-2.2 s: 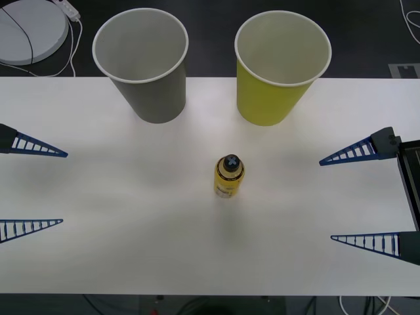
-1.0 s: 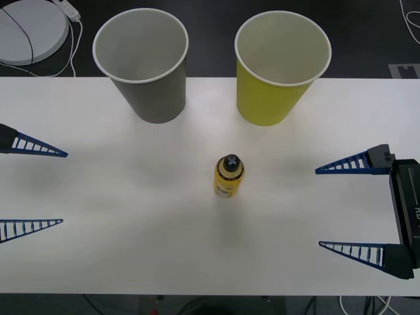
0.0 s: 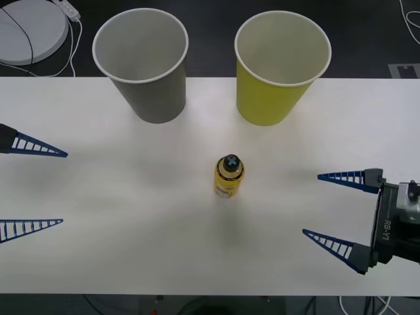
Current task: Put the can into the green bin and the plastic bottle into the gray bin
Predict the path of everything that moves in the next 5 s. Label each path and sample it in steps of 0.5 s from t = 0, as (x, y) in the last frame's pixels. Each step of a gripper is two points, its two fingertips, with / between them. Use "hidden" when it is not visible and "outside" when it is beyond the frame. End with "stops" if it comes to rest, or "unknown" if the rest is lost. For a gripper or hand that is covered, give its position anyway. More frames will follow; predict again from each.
robot's right gripper: (305, 231)/(319, 180) (294, 226)/(311, 179) (273, 216)/(293, 174) (253, 205)/(275, 166) (234, 197)/(257, 159) (218, 191)/(242, 153) (207, 192)/(231, 155) (201, 190)/(224, 154) (208, 197)/(229, 159) (209, 195)/(230, 157) (217, 179)/(223, 168)

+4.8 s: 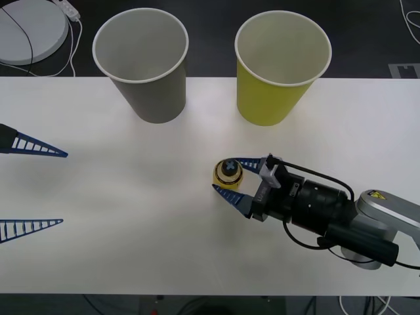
plastic bottle with yellow label and black cap: (227, 177) (229, 173) (230, 169) (234, 164) (248, 156) (255, 154) (258, 151) (238, 136) (199, 119) (177, 93) (166, 68)
robot's right gripper: (214, 185)/(226, 164) (218, 177)/(222, 169) (217, 172)/(221, 165) (223, 160)/(228, 152) (237, 150)/(244, 144) (242, 148)/(250, 142) (249, 144)/(257, 139) (224, 127)/(233, 122) (183, 112)/(193, 105) (160, 83)/(170, 77) (150, 57)/(160, 53)

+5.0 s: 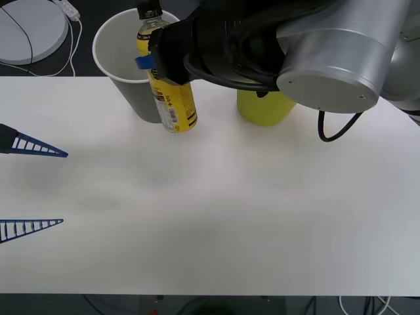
plastic bottle with yellow label and black cap: (166, 68) (169, 60) (158, 41) (152, 23) (142, 14) (132, 8) (121, 2) (135, 38) (145, 59) (149, 58) (151, 58)
robot's right gripper: (150, 57)/(160, 53) (153, 47)/(164, 44) (140, 26)/(152, 25) (136, 6)/(148, 6) outside outside outside outside outside outside outside

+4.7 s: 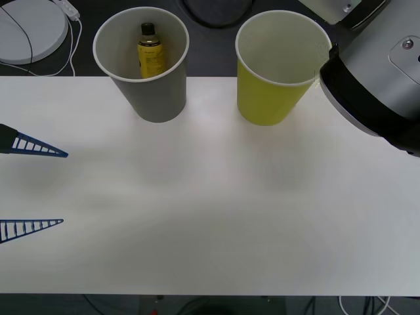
robot's right gripper: outside (89, 1)/outside (102, 20)/(163, 12) (121, 48)/(178, 33) (149, 87)/(198, 62) (173, 126)/(214, 88) (194, 151)/(228, 104) (222, 165)/(244, 111) (248, 185)/(259, 127) (288, 211)/(278, 151) (313, 207)/(299, 144)

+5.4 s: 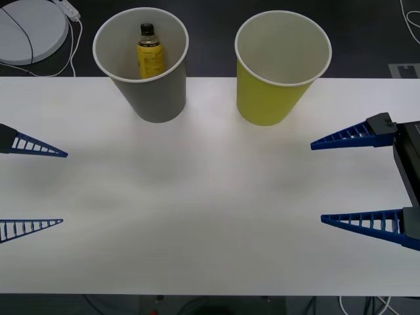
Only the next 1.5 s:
robot's right gripper: (325, 216)/(315, 148) (322, 230)/(317, 152) (325, 213)/(322, 138) (329, 214)/(323, 139)

